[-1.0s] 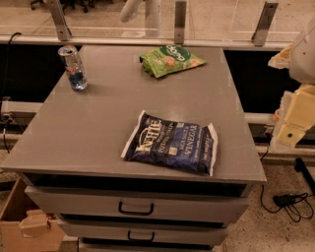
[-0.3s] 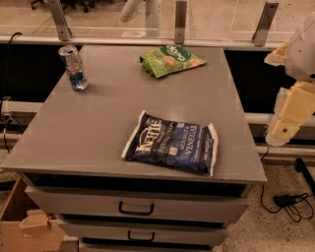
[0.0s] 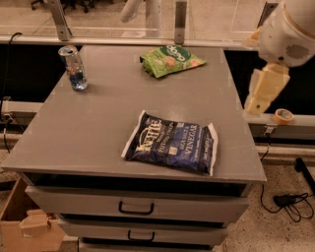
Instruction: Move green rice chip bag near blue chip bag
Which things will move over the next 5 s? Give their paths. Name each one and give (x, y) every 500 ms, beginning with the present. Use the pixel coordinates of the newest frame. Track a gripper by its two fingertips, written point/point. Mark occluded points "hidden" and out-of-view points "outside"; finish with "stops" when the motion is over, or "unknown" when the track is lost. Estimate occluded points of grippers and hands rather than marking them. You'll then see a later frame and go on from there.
green rice chip bag: (171, 61) (171, 61) (171, 61) (171, 61) (171, 61) (171, 61) (171, 60) (172, 60) (172, 59) (172, 49) (171, 47)
robot gripper with yellow fingers: (251, 116)/(245, 43) (215, 96)/(212, 28) (194, 88)/(194, 22) (179, 82)/(185, 24) (160, 79)/(171, 28) (149, 75)/(165, 37) (147, 73)/(161, 45) (150, 71)/(159, 51) (152, 68)/(157, 58) (157, 51)/(160, 44) (157, 47)/(160, 40)

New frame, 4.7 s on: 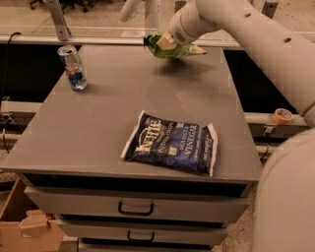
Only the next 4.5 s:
green rice chip bag: (172, 46) (171, 48) (177, 55) (187, 65) (193, 81) (194, 91) (195, 95) stops
robot gripper with yellow fingers: (158, 46)/(161, 39) (157, 47)/(160, 40) (163, 54)/(166, 47) (173, 64)/(176, 56) (177, 80)/(181, 71) (177, 92)/(181, 83) (173, 105)/(187, 79) (171, 113)/(196, 68) (186, 91)/(218, 51) (200, 69)/(238, 38)

